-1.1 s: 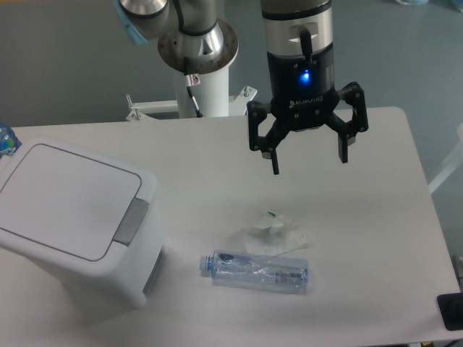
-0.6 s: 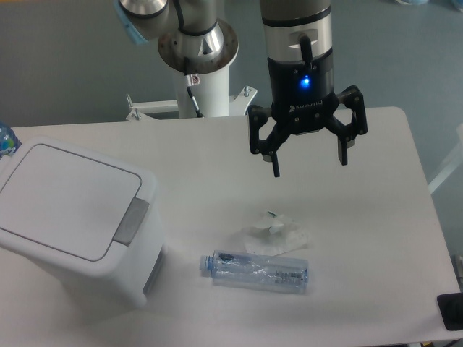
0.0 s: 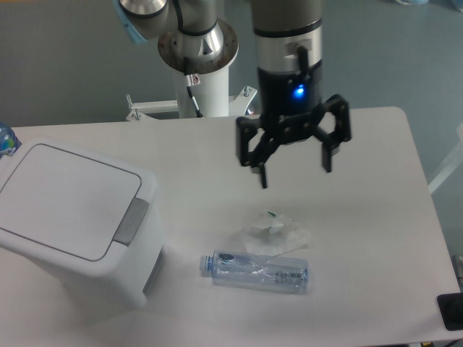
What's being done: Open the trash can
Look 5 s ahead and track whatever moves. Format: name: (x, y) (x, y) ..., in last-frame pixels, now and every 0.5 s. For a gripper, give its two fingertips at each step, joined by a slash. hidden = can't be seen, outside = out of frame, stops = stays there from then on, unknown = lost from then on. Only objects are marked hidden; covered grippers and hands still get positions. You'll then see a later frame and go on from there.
gripper: (325, 169)/(266, 183) (253, 195)/(196, 206) (201, 201)/(145, 211) (181, 209)/(128, 222) (199, 213)/(149, 228) (201, 208)/(152, 224) (197, 209)/(150, 225) (195, 210)/(148, 225) (190, 209)/(143, 224) stops

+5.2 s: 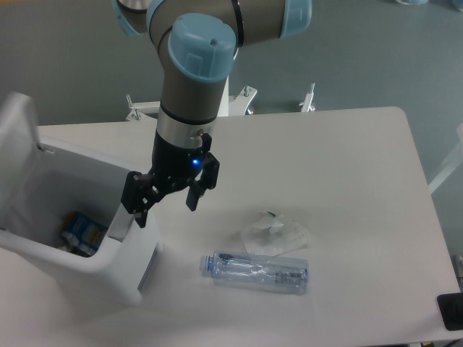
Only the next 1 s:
gripper: (190, 209)/(143, 224) (213, 203)/(164, 218) (331, 188)/(279, 197)

